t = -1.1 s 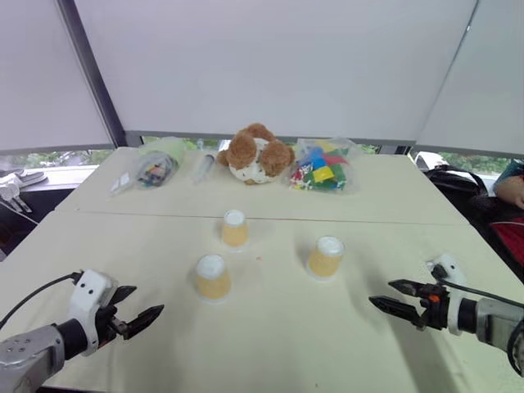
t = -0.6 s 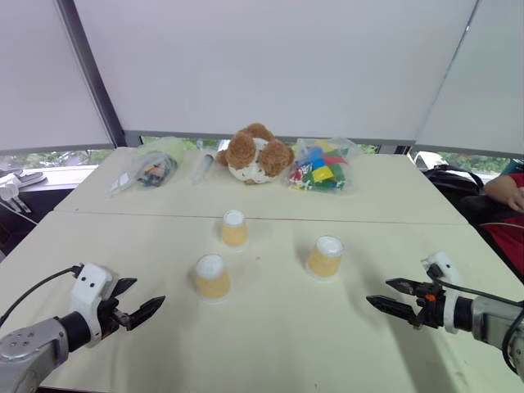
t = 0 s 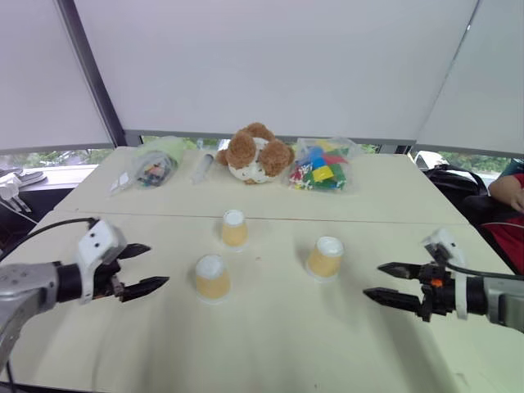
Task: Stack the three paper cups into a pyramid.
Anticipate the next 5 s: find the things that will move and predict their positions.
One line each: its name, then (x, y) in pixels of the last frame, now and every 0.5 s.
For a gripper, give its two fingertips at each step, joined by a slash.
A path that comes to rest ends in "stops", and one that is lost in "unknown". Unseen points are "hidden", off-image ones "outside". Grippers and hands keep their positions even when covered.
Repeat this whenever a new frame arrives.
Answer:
yellow and white paper cup: (213, 278) (213, 278) (214, 278) (271, 282) (286, 286) stops
yellow and white paper cup: (235, 230) (235, 230) (235, 230) (240, 229) (240, 229) (240, 229) (241, 229) (243, 229) (242, 239) (242, 263) (248, 281)
left gripper: (169, 278)/(151, 248) (219, 285)/(207, 251) (226, 276)/(213, 251) (283, 281)/(271, 256) (289, 283)/(278, 252) (250, 250)/(233, 219) (254, 240)/(237, 214) (258, 231)/(240, 209) (259, 240)/(242, 218) (258, 263)/(245, 238) (263, 279)/(251, 250)
right gripper: (363, 291)/(377, 268) (325, 305)/(337, 275) (324, 305)/(337, 275) (340, 306)/(355, 278) (358, 309)/(376, 282) (354, 299)/(373, 274) (357, 290)/(378, 267) (360, 281)/(382, 260) (366, 278)/(389, 259) (364, 279)/(387, 260) (362, 278)/(384, 260)

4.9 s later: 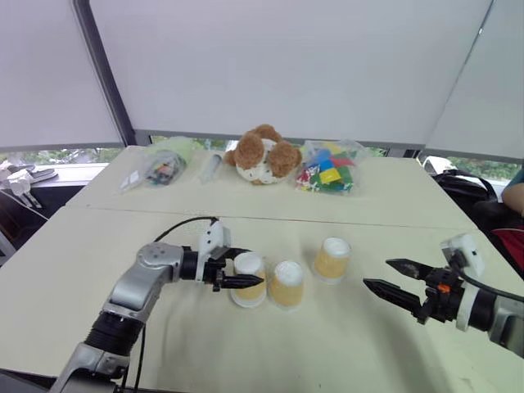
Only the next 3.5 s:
yellow and white paper cup: (332, 260) (331, 260) (329, 260) (332, 260) (331, 260) (329, 254) (282, 246) (275, 255)
left gripper: (264, 280)/(252, 251) (259, 273)/(249, 243) (255, 266)/(245, 234) (224, 286)/(217, 246) (227, 287)/(215, 249) (216, 280)/(205, 246) (205, 288)/(194, 254) (205, 289)/(193, 256)
right gripper: (363, 280)/(385, 261) (359, 271)/(382, 253) (355, 262)/(378, 245) (329, 253)/(352, 237) (321, 257)/(343, 240) (320, 247)/(341, 234) (272, 242)/(291, 219) (264, 251)/(281, 225)

